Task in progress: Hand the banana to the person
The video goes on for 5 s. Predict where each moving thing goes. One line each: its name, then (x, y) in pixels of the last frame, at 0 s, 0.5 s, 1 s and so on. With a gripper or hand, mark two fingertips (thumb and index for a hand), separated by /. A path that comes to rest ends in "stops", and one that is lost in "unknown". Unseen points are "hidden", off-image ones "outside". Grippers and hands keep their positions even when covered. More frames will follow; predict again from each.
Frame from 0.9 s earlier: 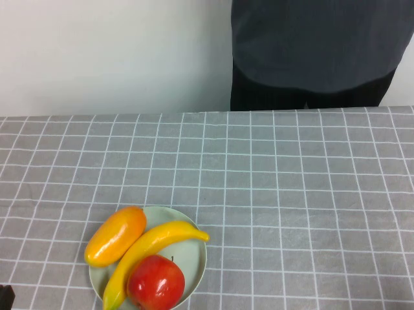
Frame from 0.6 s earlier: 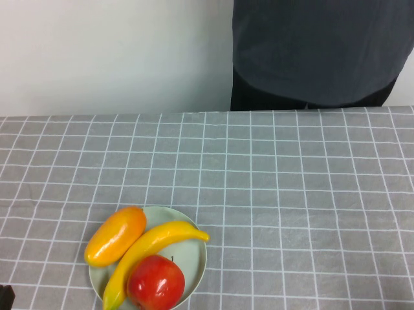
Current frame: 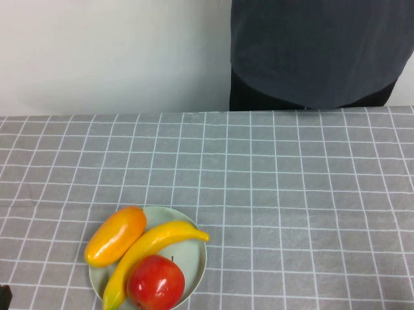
hand on the left: outside outside outside (260, 75)/(248, 98) (257, 76)/(246, 97) (256, 75)/(245, 93) (256, 75)/(243, 92) (254, 75)/(240, 93) (253, 77)/(240, 96) stops
hand on the right: outside outside outside (397, 87)/(396, 101) (404, 80)/(406, 91) (399, 73)/(402, 85) stops
robot's left gripper: outside outside (8, 280)/(8, 280) outside (58, 223)/(58, 223) (123, 238)/(123, 238) (173, 247)/(176, 250) (176, 231)/(190, 248) (172, 229)/(184, 247) (171, 229)/(183, 247) (172, 240)/(182, 259)

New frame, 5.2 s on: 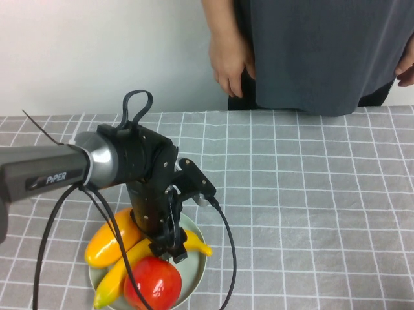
yellow banana: (142, 257) (136, 242) (143, 201) (200, 142) (262, 133) (258, 142) (258, 132) (258, 121) (256, 118) (256, 117) (252, 120)
red apple: (153, 285) (161, 283) (158, 284) (138, 286) (128, 284) (134, 287) stops
hand on the left: (254, 78)/(241, 96) (292, 115)/(293, 132) (295, 150)/(308, 176) (236, 164)/(267, 210) (199, 155)/(238, 193) (209, 152)/(232, 178) (218, 143)/(232, 169) (220, 132)/(232, 159) (216, 126)/(230, 154) (215, 124)/(229, 153) (213, 126)/(225, 154)
hand on the right: (397, 72)/(399, 85) (397, 71)/(400, 83) (398, 70)/(400, 82) outside outside (401, 65)/(400, 76) (399, 65)/(398, 76) (396, 65)/(397, 76) (395, 65)/(397, 76) (395, 66)/(397, 77) (397, 68)/(399, 79)
robot's left gripper: (173, 242)/(184, 260) (169, 246)/(178, 261) (156, 187)/(167, 204) (236, 106)/(245, 129) (298, 124)/(304, 146) (296, 119)/(305, 153) (233, 108)/(246, 138) (84, 206)/(84, 206) outside (20, 273)/(20, 273) (12, 288)/(12, 288)

